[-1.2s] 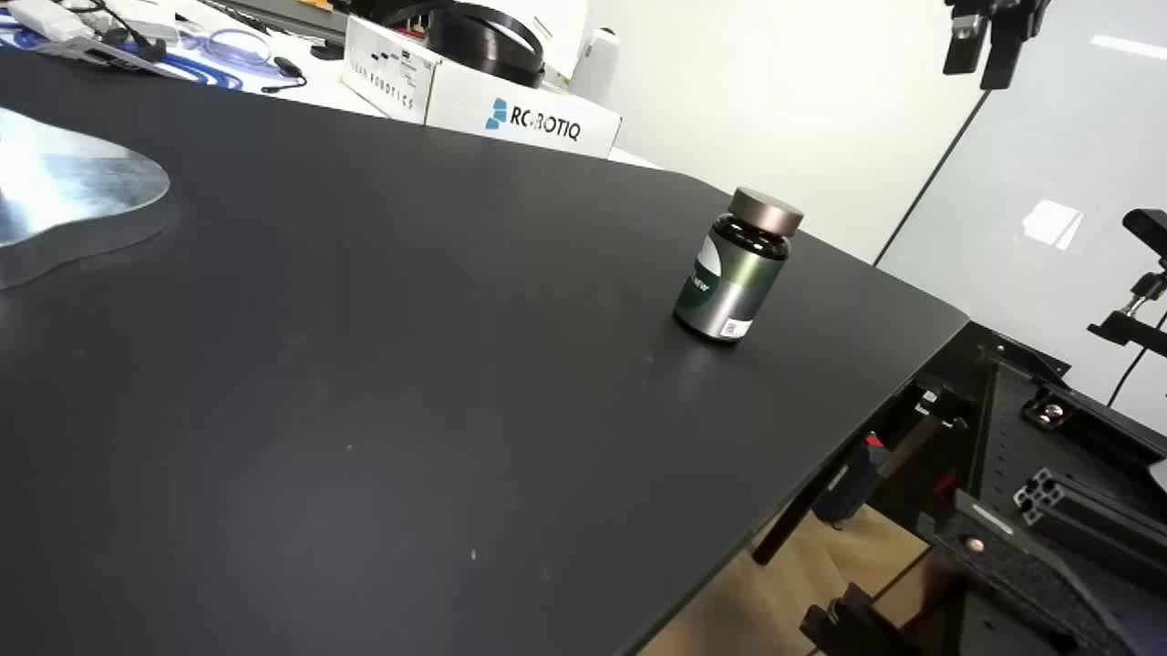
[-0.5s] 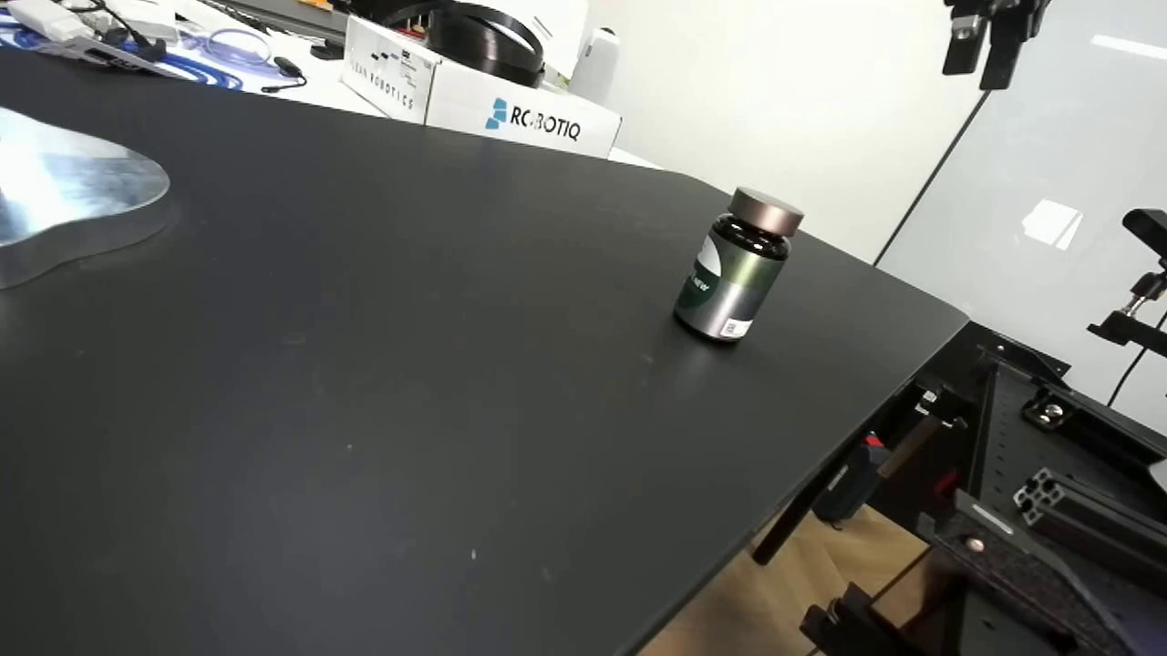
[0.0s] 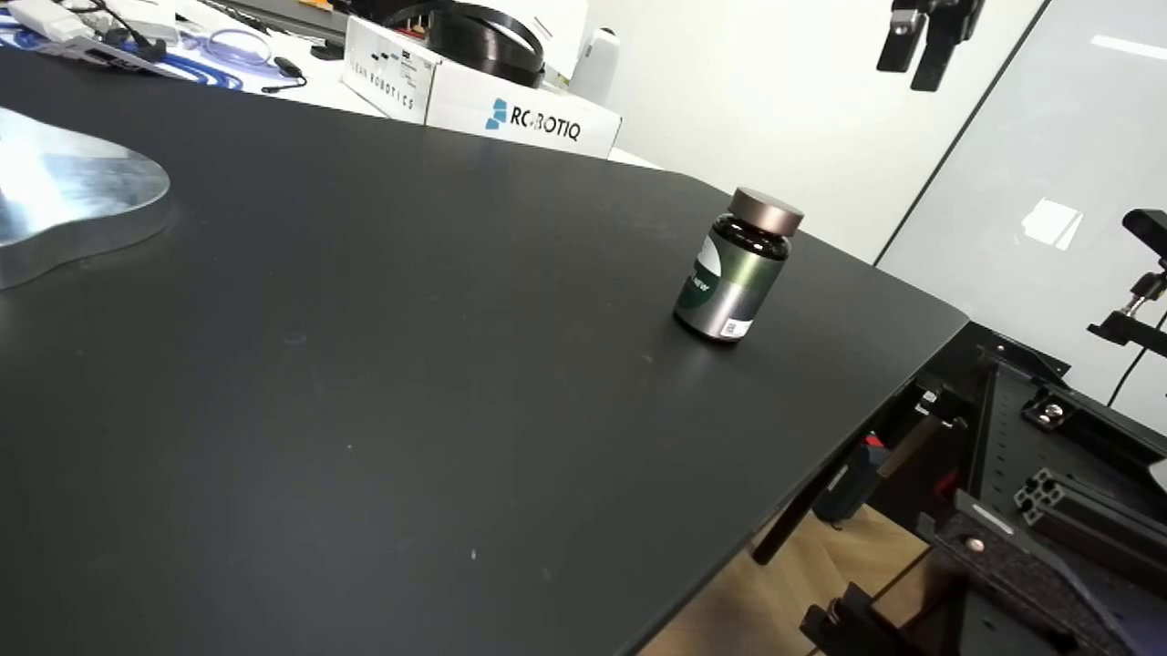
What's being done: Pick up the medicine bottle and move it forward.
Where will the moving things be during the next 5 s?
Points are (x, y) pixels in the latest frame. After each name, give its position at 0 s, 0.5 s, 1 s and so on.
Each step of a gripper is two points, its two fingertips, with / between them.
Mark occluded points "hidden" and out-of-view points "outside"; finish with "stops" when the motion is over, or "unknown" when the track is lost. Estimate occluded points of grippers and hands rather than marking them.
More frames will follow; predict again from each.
medicine bottle with green label: (737, 266) (737, 266) (737, 266) (737, 266) (737, 266) (747, 264) (802, 204) (810, 202) (804, 187) (706, 94) (609, 62)
gripper: (920, 89)/(891, 72) (853, 112)/(824, 98) (816, 154)/(759, 127) (795, 184)/(730, 165) (793, 212)/(734, 203) (785, 224)/(745, 221) (835, 162)/(803, 155) (851, 156)/(823, 150) (846, 153)/(818, 146) (741, 54)/(707, 35) (638, 26)/(599, 6)

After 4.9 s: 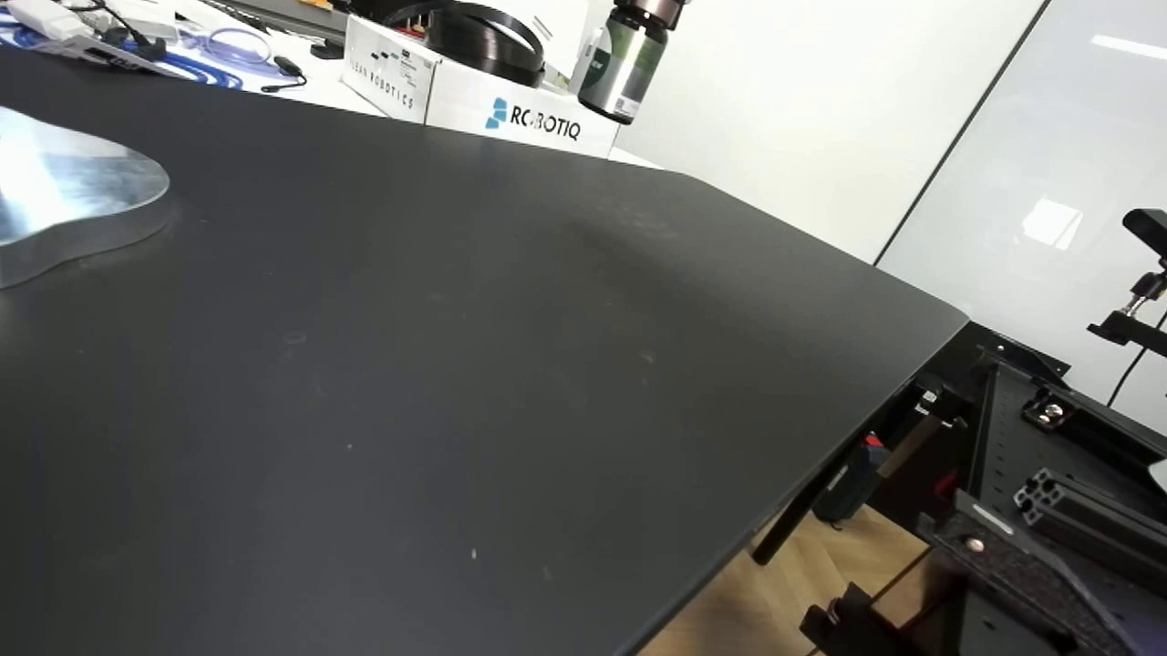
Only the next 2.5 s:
medicine bottle with green label: (627, 56) (559, 79) (527, 104) (520, 124) stops
gripper: (661, 28)/(623, 7) (589, 53)/(551, 36) (556, 80)/(518, 67) (548, 101)/(511, 90) (562, 82)/(507, 64) outside

